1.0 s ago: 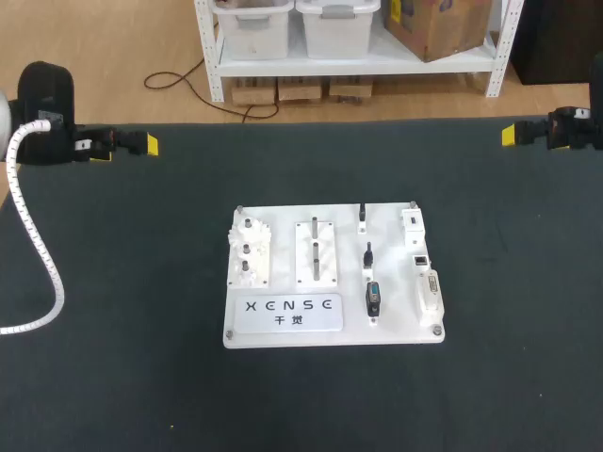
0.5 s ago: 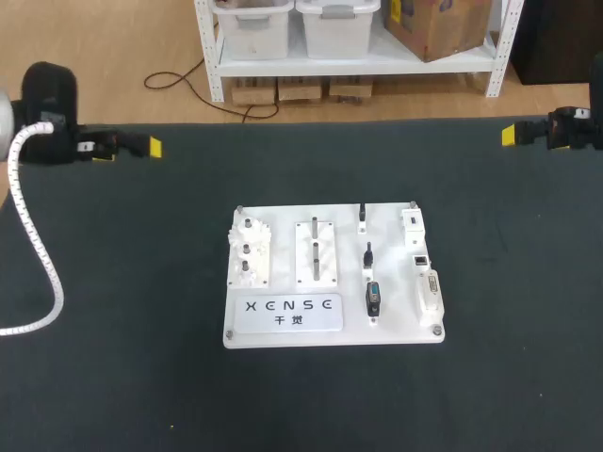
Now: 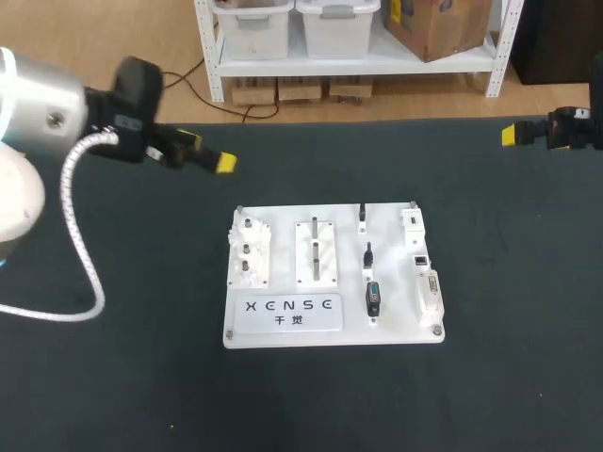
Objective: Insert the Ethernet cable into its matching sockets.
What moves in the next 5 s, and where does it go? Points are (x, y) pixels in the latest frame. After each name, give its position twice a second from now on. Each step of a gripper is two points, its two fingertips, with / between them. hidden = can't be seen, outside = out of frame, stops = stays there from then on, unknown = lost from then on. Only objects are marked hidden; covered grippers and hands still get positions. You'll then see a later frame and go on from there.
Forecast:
black Ethernet plug: (368, 256) (368, 256) (368, 256) (368, 256) (368, 256) (368, 256) (368, 256) (369, 254) (370, 252) (370, 250) (395, 235)
robot's left gripper: (195, 144)/(228, 163) (255, 178)/(267, 219) (267, 201)/(264, 248) (265, 216)/(265, 265) stops
robot's right gripper: (506, 140)/(548, 143) (506, 140)/(548, 143) (506, 140)/(548, 143) (506, 140)/(548, 143) (486, 144)/(528, 140) (387, 185)/(437, 181) (352, 241)/(407, 231) (344, 256)/(400, 246) (357, 257)/(381, 254) (364, 255)/(372, 254) (387, 236)/(396, 235)

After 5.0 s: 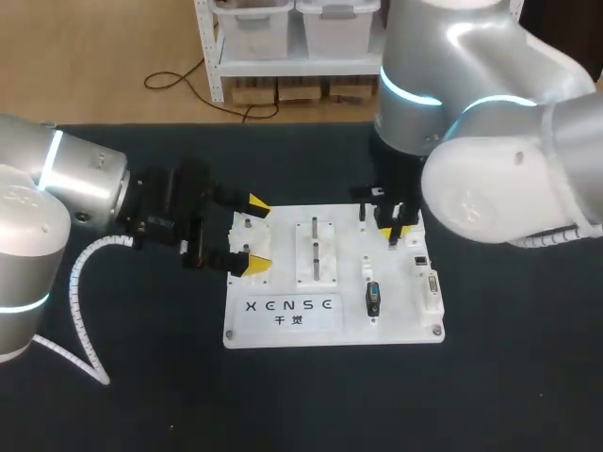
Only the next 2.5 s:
black Ethernet plug: (395, 235) (420, 244) (423, 247) stops
robot's right gripper: (387, 236)/(396, 235) (415, 244)/(424, 243) (419, 247)/(427, 246) (418, 247)/(426, 246) (415, 248)/(424, 247) (419, 251)/(427, 250)

